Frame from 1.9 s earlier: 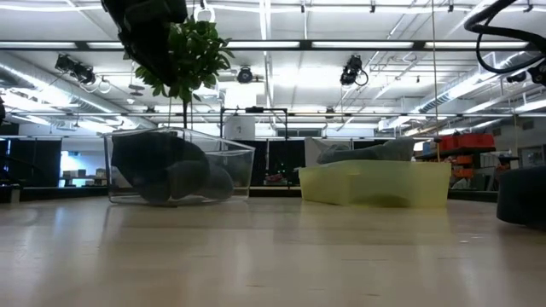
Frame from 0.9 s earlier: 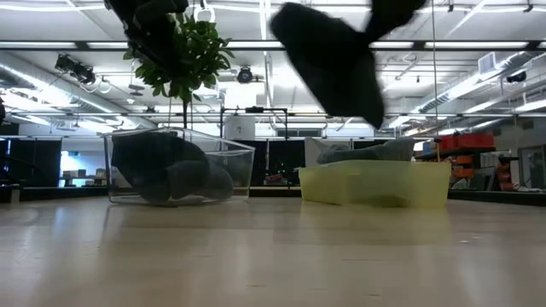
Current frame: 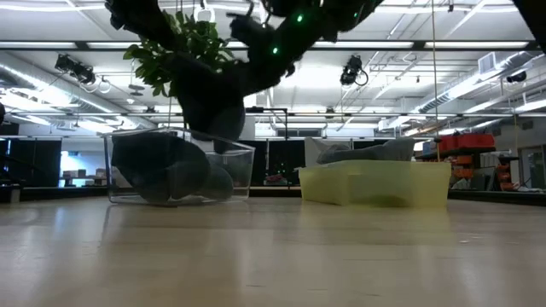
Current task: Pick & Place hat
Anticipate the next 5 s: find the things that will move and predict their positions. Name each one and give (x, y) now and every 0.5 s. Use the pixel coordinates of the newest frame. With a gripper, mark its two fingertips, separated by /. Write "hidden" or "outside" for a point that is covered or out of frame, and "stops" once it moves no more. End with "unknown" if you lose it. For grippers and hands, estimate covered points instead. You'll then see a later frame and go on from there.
black knit hat: (207, 98) (205, 125) (205, 136) (206, 147) (207, 150) (209, 150) (208, 151) (205, 152) (202, 152) (198, 149) (196, 145)
clear plastic bin: (178, 167) (184, 167) (190, 166) (196, 166) (200, 165) (202, 165) (203, 165) (202, 166) stops
dark blue cloth bundle: (154, 162) (156, 163) (159, 164) (161, 165) (164, 165) (166, 165) (167, 165) (166, 166) stops
gray cloth bundle: (198, 181) (201, 181) (203, 181) (206, 181) stops
left gripper: (174, 51)/(178, 48) (171, 69)/(176, 66) (167, 98)/(173, 96) (164, 127)/(171, 127) (164, 139)/(171, 139) (167, 140)/(173, 140) (167, 140)/(174, 140) (182, 138)/(188, 138) (206, 136)/(211, 135) (215, 119)/(220, 117) (218, 109)/(222, 106)
right gripper: (210, 91)/(214, 96) (210, 118)/(215, 122) (211, 126)/(217, 130) (213, 135)/(219, 138) (232, 121)/(238, 123) (249, 120)/(254, 122) (245, 133)/(249, 134) (242, 136)/(247, 138) (246, 136)/(251, 138) (261, 151)/(271, 156) (271, 164)/(286, 171)

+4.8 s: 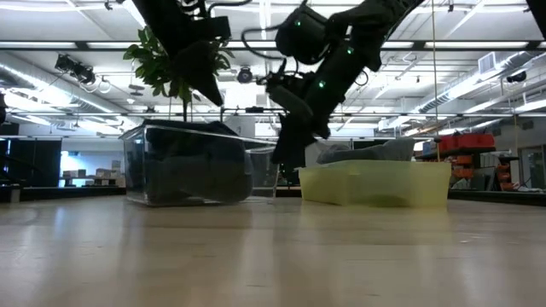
black knit hat: (196, 147) (195, 143) (194, 140) (193, 136) (195, 135) (198, 134) (207, 129) (209, 126) (209, 126) (206, 146) (221, 153)
clear plastic bin: (199, 166) (197, 166) (194, 166) (192, 166) (192, 166) (191, 166) (189, 166) (186, 166) (186, 166) (199, 167) (212, 167)
dark blue cloth bundle: (163, 167) (162, 167) (161, 167) (160, 167) (160, 167) (160, 167) (158, 168) (155, 168) (155, 168) (173, 168) (187, 175)
gray cloth bundle: (207, 180) (209, 178) (211, 177) (213, 175) (213, 174) (213, 174) (213, 174) (211, 174) (211, 174) (224, 174) (236, 174)
left gripper: (218, 107)/(223, 104) (216, 112)/(221, 109) (214, 117)/(220, 115) (212, 122)/(218, 120) (180, 125)/(198, 121) (148, 128)/(177, 121) (177, 117)/(192, 111) (185, 114)/(198, 108) (185, 114)/(198, 108) (172, 133)/(182, 131) (189, 110)/(195, 108)
right gripper: (271, 162)/(286, 170) (270, 166)/(287, 173) (269, 169)/(287, 177) (268, 173)/(288, 180) (264, 162)/(287, 179) (261, 151)/(286, 178) (260, 150)/(285, 175) (260, 134)/(265, 136) (230, 90)/(234, 94) (216, 128)/(222, 131) (221, 136)/(227, 140)

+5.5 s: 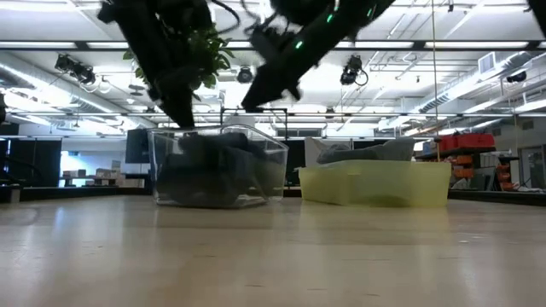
left gripper: (187, 131)/(194, 130) (154, 47)/(158, 44) (141, 64)/(144, 61) (135, 69)/(138, 65) (133, 71)/(137, 68) (132, 82)/(135, 79) (130, 94)/(133, 90) (129, 101)/(131, 97) stops
right gripper: (241, 105)/(246, 109) (326, 41)/(329, 45) (370, 54)/(373, 58) (400, 69)/(401, 73) (412, 80)/(414, 85) (415, 83)/(416, 88) (417, 86)/(418, 90) stops

